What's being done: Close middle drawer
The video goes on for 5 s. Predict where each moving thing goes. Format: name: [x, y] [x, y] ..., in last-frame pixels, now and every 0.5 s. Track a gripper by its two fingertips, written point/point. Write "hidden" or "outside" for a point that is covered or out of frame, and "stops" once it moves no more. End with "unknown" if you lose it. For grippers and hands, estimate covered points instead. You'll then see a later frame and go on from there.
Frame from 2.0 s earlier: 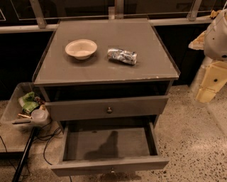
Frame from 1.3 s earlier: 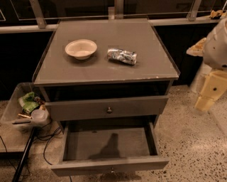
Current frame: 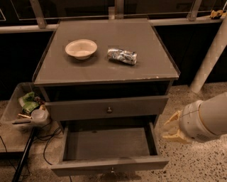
robot gripper: [161, 128]/[162, 136] [160, 124]/[161, 132] [156, 129]/[156, 134] [151, 136]/[151, 139] [149, 142]/[149, 146] [147, 148]/[146, 152] [144, 153]/[144, 156] [144, 160]/[143, 163] [140, 165]/[140, 168] [138, 169]/[137, 172] [136, 170]/[135, 174]

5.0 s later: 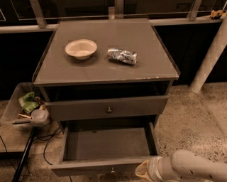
gray drawer with metal knob: [109, 147] [109, 147] [109, 147] [109, 147] [109, 147] [109, 147] [109, 147] [109, 140] [109, 136] [109, 133] [109, 132]
robot gripper: [136, 170]/[135, 174] [136, 169]/[136, 173] [137, 168]/[136, 172] [136, 169]/[136, 173] [136, 171]/[135, 174] [136, 171]/[135, 174] [137, 166]/[136, 181] [135, 156]/[133, 181] [130, 150]/[128, 167] [128, 148]/[128, 151] [128, 147]/[128, 150]

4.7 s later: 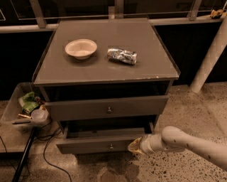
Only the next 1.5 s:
robot gripper: [128, 147]/[128, 150] [128, 147]/[128, 150] [127, 145]/[127, 153] [127, 143]/[126, 157]

